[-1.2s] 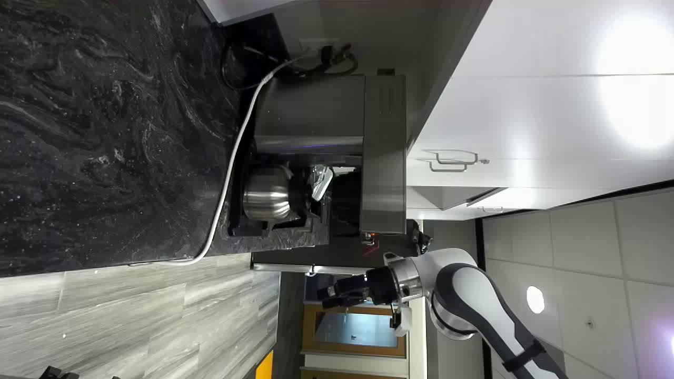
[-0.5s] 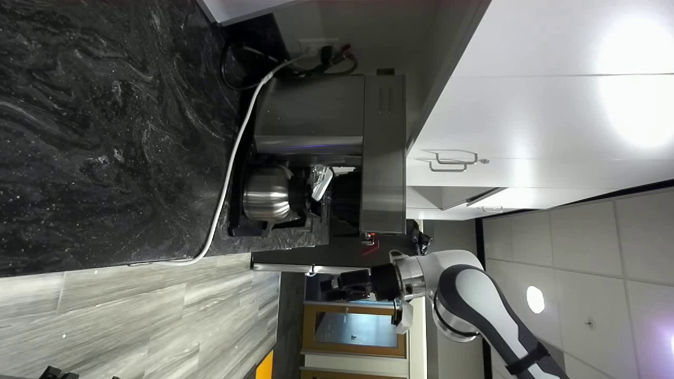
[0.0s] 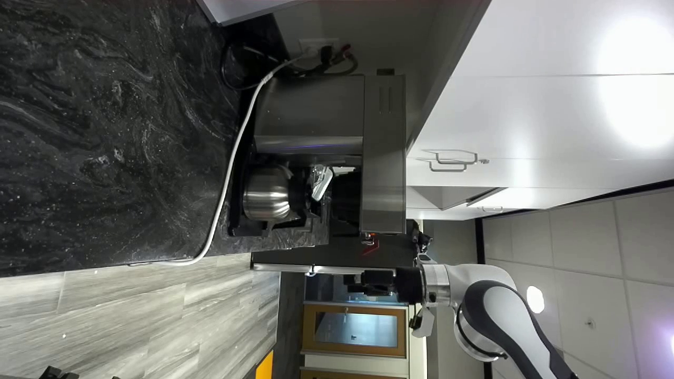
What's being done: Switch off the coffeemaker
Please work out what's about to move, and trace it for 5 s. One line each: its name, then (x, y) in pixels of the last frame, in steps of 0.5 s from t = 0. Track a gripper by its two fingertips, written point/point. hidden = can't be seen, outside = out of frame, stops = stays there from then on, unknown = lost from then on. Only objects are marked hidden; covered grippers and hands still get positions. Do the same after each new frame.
gripper: (347, 287)/(343, 280) (361, 274)/(359, 270) (363, 266)/(363, 270) (362, 266)/(363, 271) (363, 263)/(362, 267) (367, 259)/(366, 259) (366, 258)/(366, 258) (368, 253)/(368, 253) (370, 248)/(370, 248) (368, 244)/(368, 244) (368, 240)/(368, 240)

